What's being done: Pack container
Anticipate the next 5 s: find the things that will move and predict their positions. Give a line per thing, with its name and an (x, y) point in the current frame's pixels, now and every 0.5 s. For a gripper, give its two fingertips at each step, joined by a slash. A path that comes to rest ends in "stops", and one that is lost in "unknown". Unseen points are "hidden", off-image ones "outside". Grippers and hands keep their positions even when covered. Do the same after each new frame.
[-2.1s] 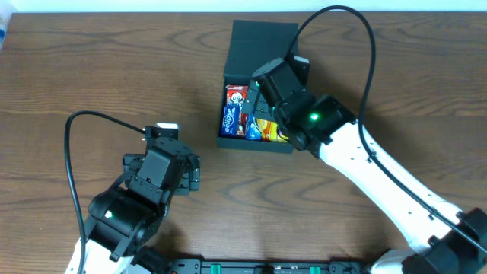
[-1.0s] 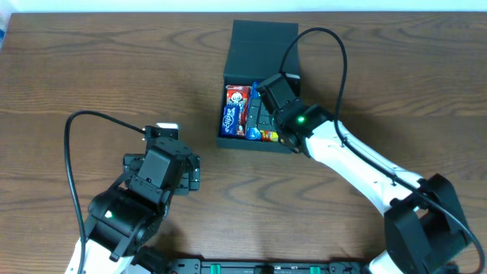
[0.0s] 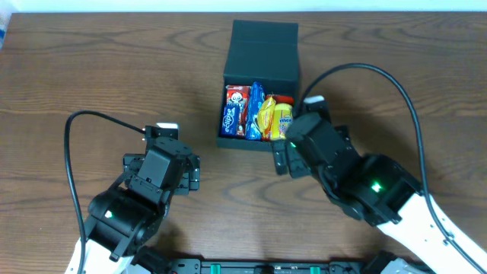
dark green box with hinged lid: (259, 87) (259, 87) (259, 87) (259, 87) (259, 87) (259, 87) (259, 87) (260, 87) (264, 86) (268, 86) (271, 84)
left gripper: (128, 157)/(196, 158) (128, 157)/(196, 158) (141, 128)/(207, 131) (165, 101)/(206, 103) (187, 76)/(193, 75) (192, 60)/(198, 58) (219, 58)/(226, 55) (242, 56)/(249, 52) (248, 55)/(256, 51) (254, 54)/(263, 50) (258, 52)/(266, 49)
right gripper: (277, 148)/(286, 146) (294, 161)/(304, 159) (304, 171)/(312, 173) (309, 177)/(317, 181) (306, 176)/(314, 179) (301, 174)/(310, 176) (297, 172)/(306, 173) (294, 171)/(303, 170) stops

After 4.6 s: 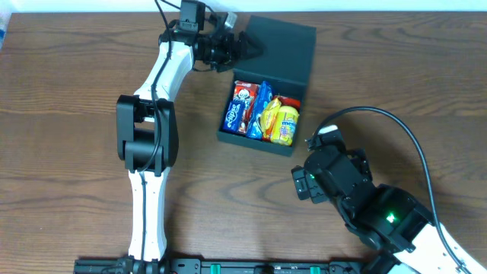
dark green box with hinged lid: (269, 86) (272, 84) (278, 79) (278, 86) (271, 110) (265, 126) stops
left gripper: (256, 53)/(264, 49) (259, 51)/(266, 49) (259, 45)/(266, 42) (256, 51)/(262, 48) (248, 61)/(253, 60) (225, 82)/(231, 81) (204, 117)/(210, 116) (197, 147)/(204, 146) (205, 160)/(212, 159) (216, 166)/(224, 166) (217, 167)/(224, 167)
right gripper: (294, 170)/(304, 169) (294, 170)/(304, 169) (294, 170)/(304, 169) (295, 168)/(304, 168) (295, 167)/(304, 167) (291, 162)/(299, 161) (284, 149)/(292, 148) (280, 141)/(288, 140) stops

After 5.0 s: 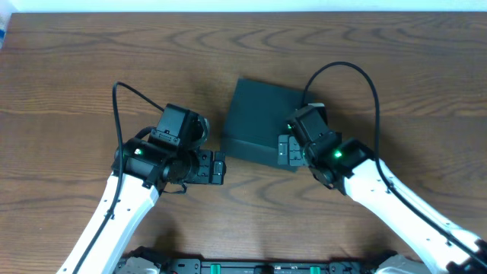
left gripper: (217, 167)/(224, 167) (217, 167)/(224, 167) (219, 170)/(227, 171) (223, 179)/(232, 181) (227, 178)/(237, 180) (230, 173)/(240, 175) (230, 171)/(240, 172) (229, 173)/(239, 174) (231, 170)/(241, 172) (235, 164)/(245, 165) (238, 159)/(248, 160)

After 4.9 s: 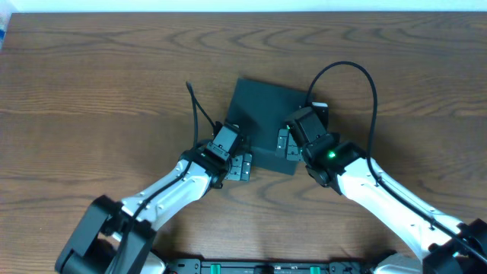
left gripper: (238, 159)/(248, 161) (239, 158)/(249, 160) (239, 157)/(249, 159) (237, 158)/(247, 160) (237, 158)/(246, 160) (225, 145)/(235, 146) (199, 123)/(209, 122) (199, 122)/(208, 120) (206, 129)/(214, 129) (212, 136)/(220, 135) (217, 141)/(224, 140)
right gripper: (282, 138)/(290, 139) (282, 138)/(290, 139) (284, 141)/(293, 142) (291, 149)/(300, 149) (293, 150)/(301, 151) (302, 150)/(310, 152) (320, 145)/(328, 147) (320, 124)/(328, 126) (313, 119)/(321, 121) (313, 115)/(321, 117) (314, 111)/(322, 113)

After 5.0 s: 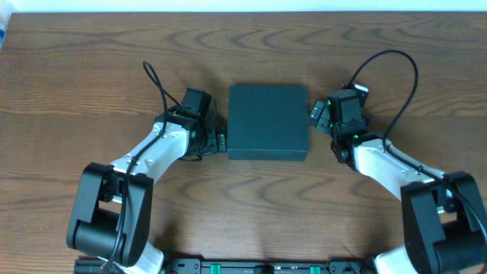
left gripper: (217, 141)/(224, 140) (197, 150)/(206, 148) (180, 161)/(190, 158) (177, 171)/(188, 168) (177, 172)/(187, 170) (177, 172)/(187, 170) (177, 172)/(187, 170) (177, 172)/(187, 170) (177, 172)/(187, 170) (174, 183)/(184, 179) (172, 193)/(180, 187)
right gripper: (314, 111)/(322, 113) (328, 135)/(336, 140) (346, 161)/(353, 168) (350, 177)/(357, 183) (350, 191)/(357, 196) (353, 196)/(359, 202) (347, 203)/(354, 209) stops

